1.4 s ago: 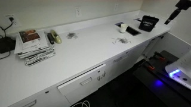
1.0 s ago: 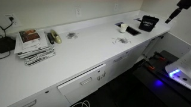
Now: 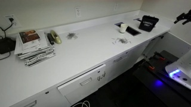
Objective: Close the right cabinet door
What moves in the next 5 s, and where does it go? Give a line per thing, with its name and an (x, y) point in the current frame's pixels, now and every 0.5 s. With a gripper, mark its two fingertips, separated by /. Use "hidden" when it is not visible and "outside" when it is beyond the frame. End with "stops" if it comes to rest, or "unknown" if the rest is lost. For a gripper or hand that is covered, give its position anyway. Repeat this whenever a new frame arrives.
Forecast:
gripper: (182, 24)/(175, 23) (185, 26)/(176, 25) (186, 28)/(176, 26) (188, 32)/(179, 30) (188, 35)/(181, 31) (190, 37)/(185, 32) (190, 36)/(185, 32) (187, 38)/(182, 34) (189, 38)/(187, 36) (186, 39)/(186, 39) (183, 41)/(183, 41)

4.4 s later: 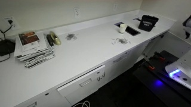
white cabinet door: (167, 52) (167, 52) (165, 52) (162, 53) (157, 52) (153, 50) (151, 50) (150, 49) (150, 49) stops
gripper: (187, 38)/(186, 38) (184, 41)/(184, 41) (181, 42)/(181, 42) (174, 43)/(174, 42) (166, 41)/(166, 41) (162, 40)/(162, 40) (163, 41)/(163, 40) (173, 39)/(173, 39) (180, 37)/(180, 37) (184, 37)/(182, 34) (184, 37)/(182, 34)

